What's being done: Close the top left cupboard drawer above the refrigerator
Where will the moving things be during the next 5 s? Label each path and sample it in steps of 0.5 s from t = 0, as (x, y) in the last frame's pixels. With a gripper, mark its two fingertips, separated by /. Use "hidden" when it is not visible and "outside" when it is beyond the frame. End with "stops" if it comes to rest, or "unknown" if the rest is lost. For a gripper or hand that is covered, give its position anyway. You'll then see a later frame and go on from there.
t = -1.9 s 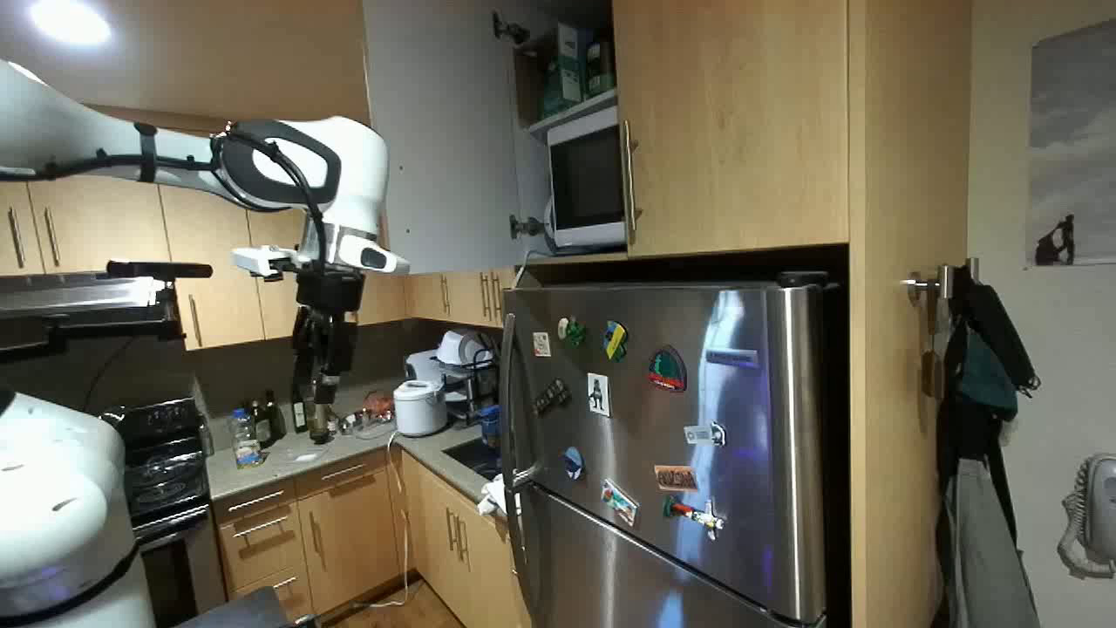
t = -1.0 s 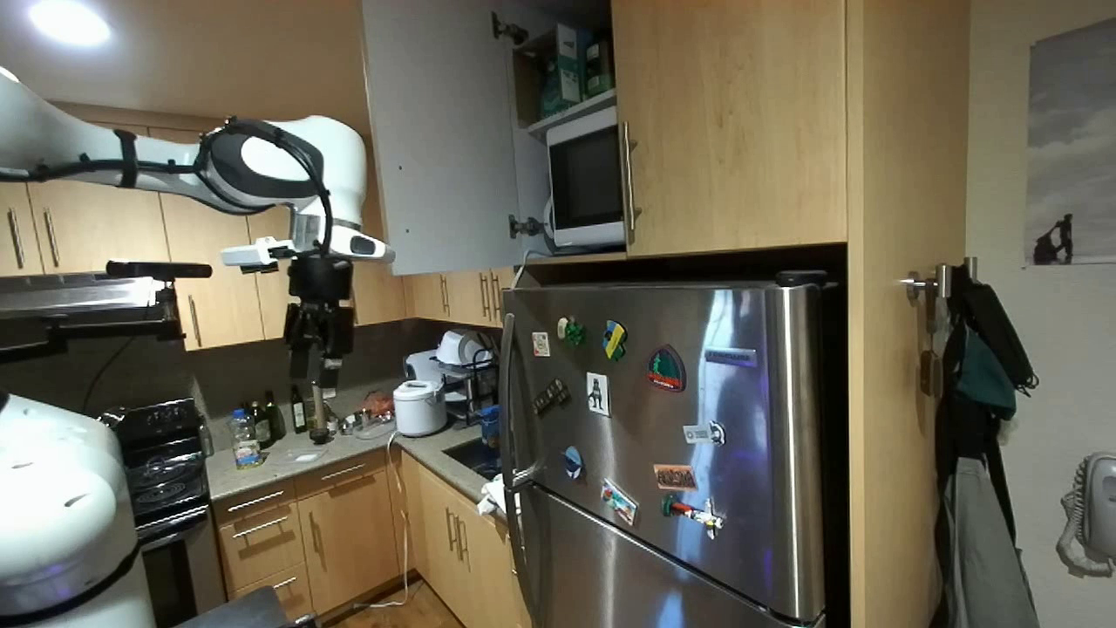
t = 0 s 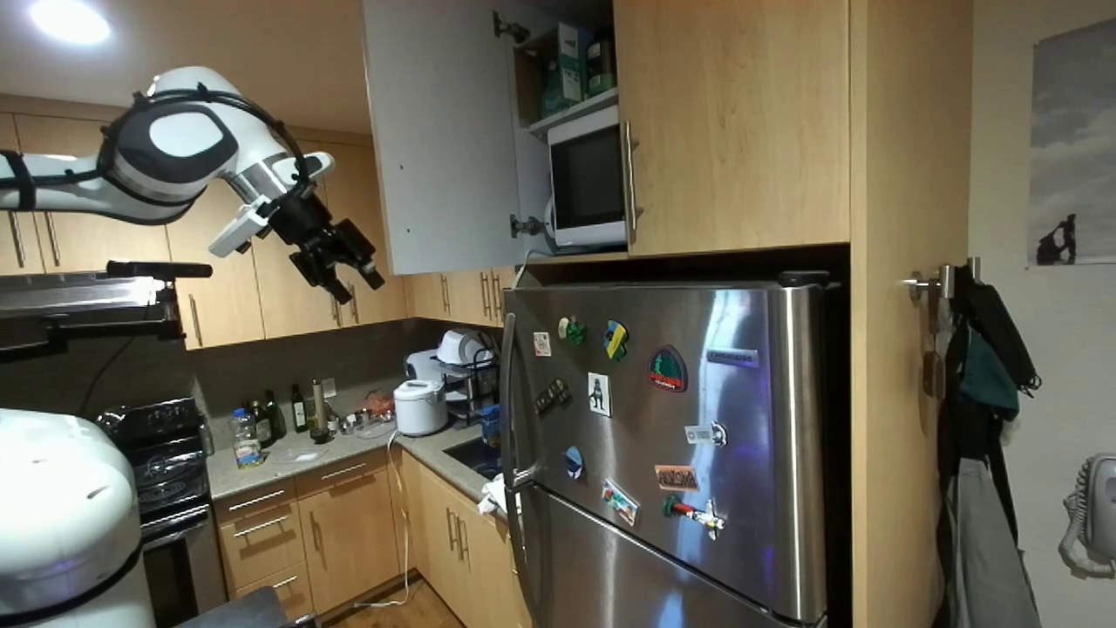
gripper: (381, 286)/(350, 300) (382, 286)/(351, 300) (391, 254)/(361, 274) (363, 260)/(336, 290) (358, 257)/(333, 290) (362, 245)/(337, 274) (384, 238)/(360, 262) (397, 237)/(374, 260) (405, 237)/(384, 260) (408, 236)/(394, 250) (412, 235)/(401, 247)

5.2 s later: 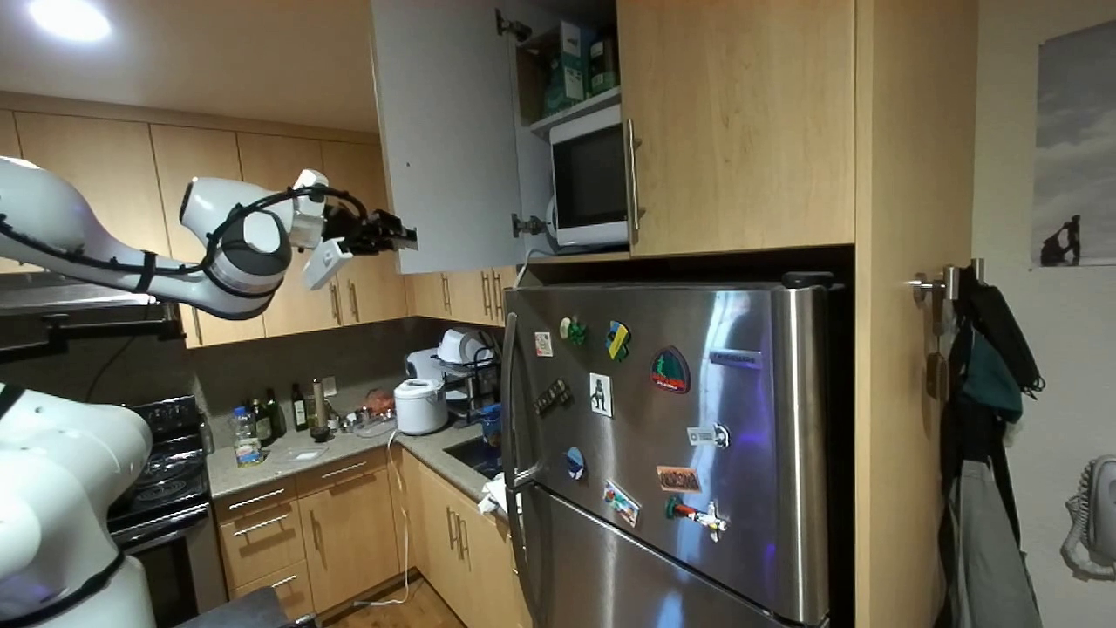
wooden cupboard door with metal handle: (450, 129) (456, 129) (463, 129) (471, 128) (480, 127) stops
gripper: (415, 235)/(404, 245) (427, 230)/(414, 241) (442, 226)/(430, 236) (452, 222)/(440, 231) (464, 222)/(455, 229) (477, 220)/(462, 230) stops

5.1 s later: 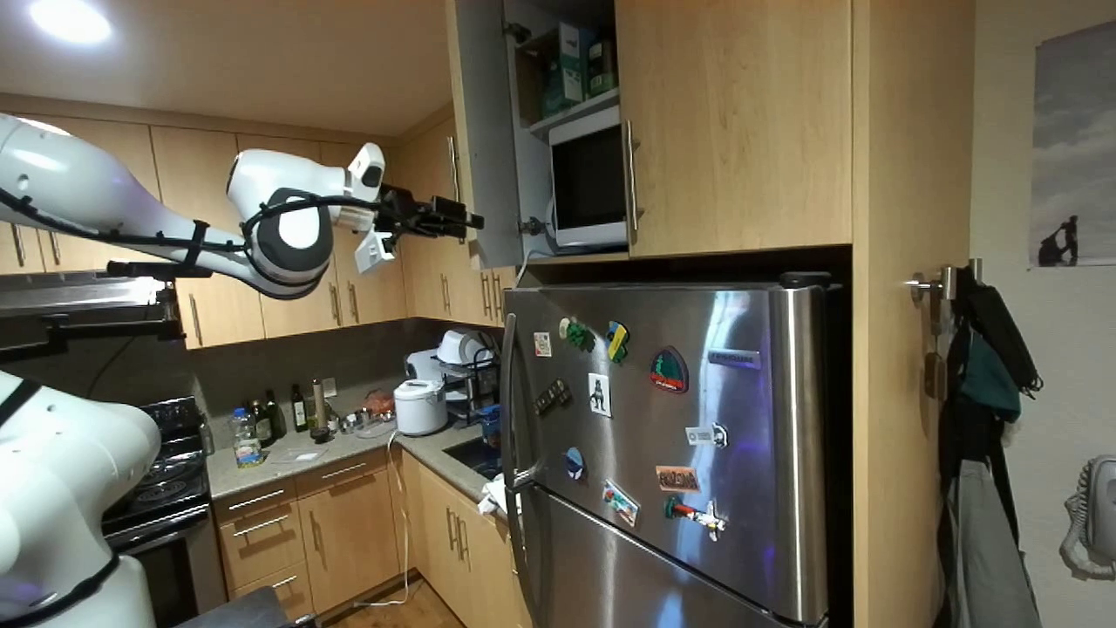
gripper: (482, 221)/(466, 232) (501, 222)/(489, 229) (517, 216)/(506, 224) (487, 213)/(472, 224) (465, 219)/(448, 231) (484, 221)/(469, 234) (496, 226)/(482, 240) (488, 215)/(472, 230) (481, 198)/(463, 215) (467, 216)/(449, 232) (481, 220)/(466, 236)

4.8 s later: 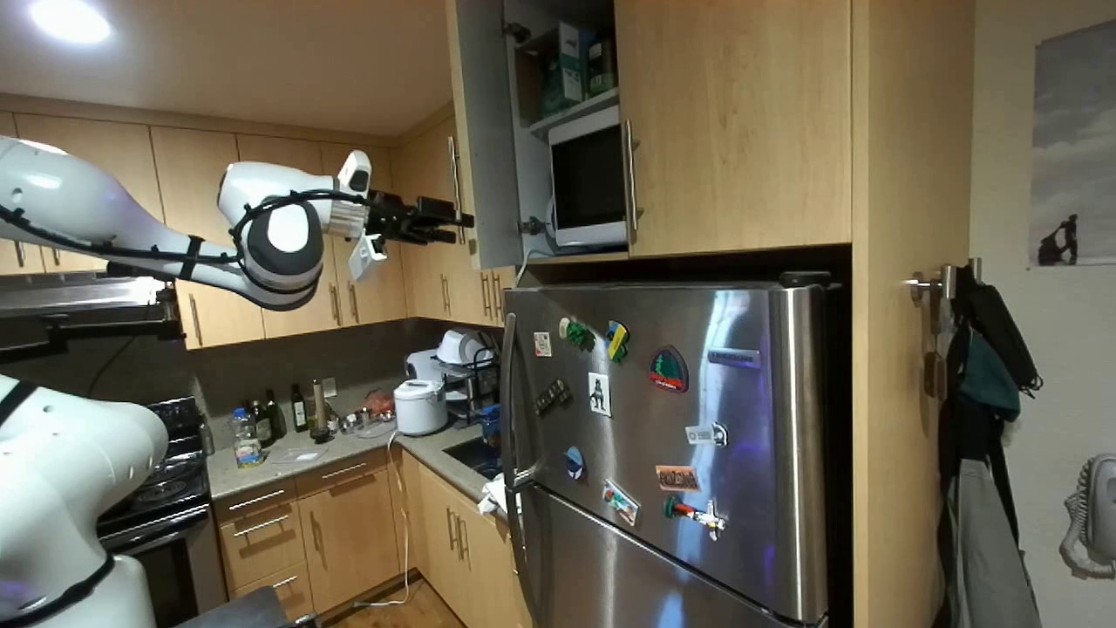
wooden cupboard door with metal handle: (486, 127) (492, 127) (500, 127) (513, 127) (523, 129) (532, 129) (539, 129) (546, 129) (552, 129) stops
gripper: (473, 220)/(456, 237) (494, 221)/(480, 237) (510, 219)/(496, 235) (531, 209)/(518, 224) (546, 205)/(534, 219) (554, 212)/(548, 218) (554, 214)/(552, 216) (554, 214)/(552, 216) (554, 214)/(552, 217) (554, 218)/(553, 219) (552, 241)/(550, 242)

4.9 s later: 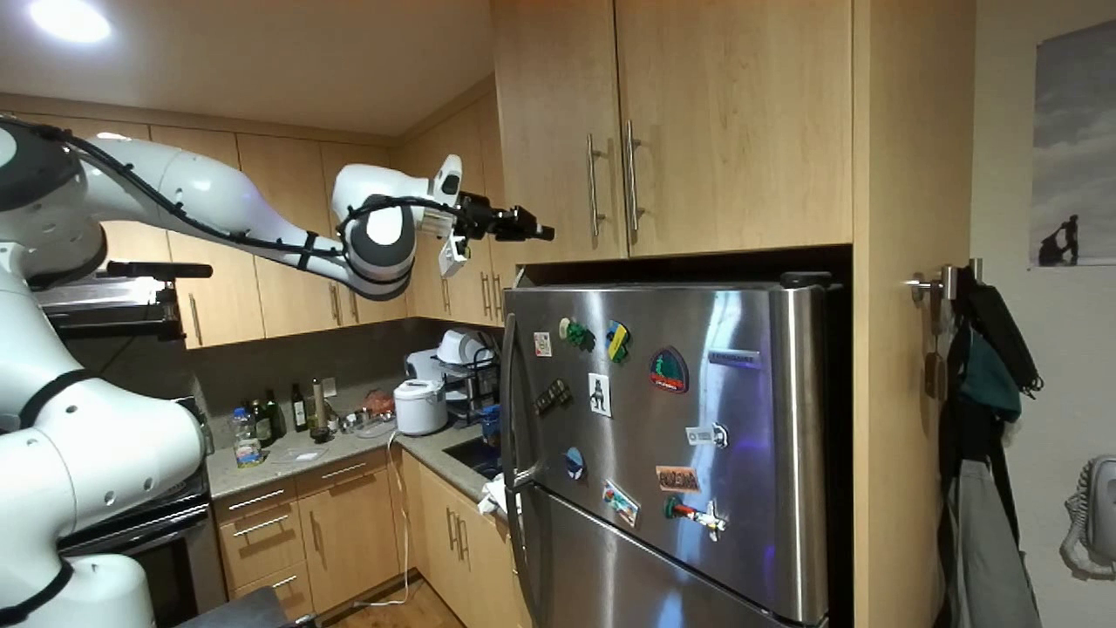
gripper: (553, 233)/(552, 233) (555, 254)/(545, 260) (565, 248)/(545, 261) (568, 227)/(552, 241) (568, 216)/(562, 221) (559, 223)/(558, 223) (573, 196)/(572, 196) (579, 191)/(578, 192) (580, 204)/(580, 204) (594, 217)/(594, 217) (595, 223)/(594, 223)

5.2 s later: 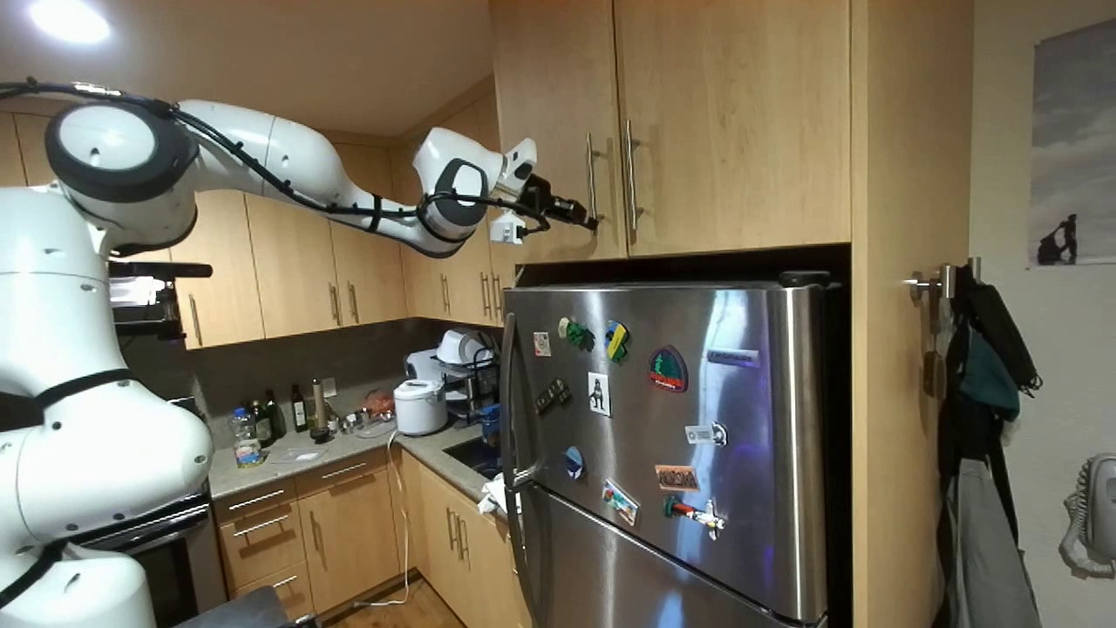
gripper: (596, 224)/(596, 224) (605, 225)/(604, 225) (606, 227)/(605, 227) (609, 225)/(609, 225) (610, 224)/(610, 224) (614, 220)/(614, 220) (626, 221)/(626, 221) (626, 221)/(626, 220) (626, 220)/(626, 220) (625, 215)/(624, 215) (618, 222)/(618, 222)

